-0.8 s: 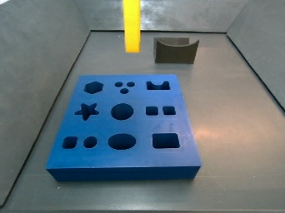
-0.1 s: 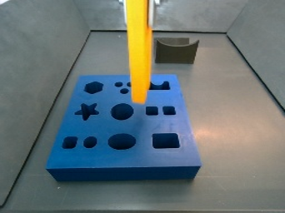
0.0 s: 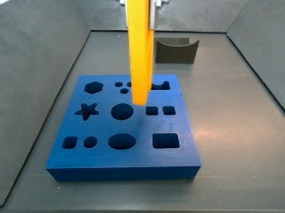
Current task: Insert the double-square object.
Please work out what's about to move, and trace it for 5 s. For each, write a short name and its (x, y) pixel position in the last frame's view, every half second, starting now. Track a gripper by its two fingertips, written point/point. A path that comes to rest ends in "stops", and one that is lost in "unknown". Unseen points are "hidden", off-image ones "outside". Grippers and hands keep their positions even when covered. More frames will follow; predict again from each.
yellow double-square peg: (141, 50) (143, 50) (150, 51) (157, 52) (161, 52) (163, 56) (166, 63) (169, 70) (167, 73) (164, 78) (164, 91)
gripper: (156, 27)/(128, 24) (157, 29)/(132, 24) (162, 38)/(143, 30) (164, 39)/(153, 30) (162, 39)/(157, 28) (161, 41)/(161, 31) (169, 54)/(167, 42) (171, 61)/(169, 49) (167, 65)/(165, 51) (164, 69)/(162, 56) (166, 83)/(162, 70)

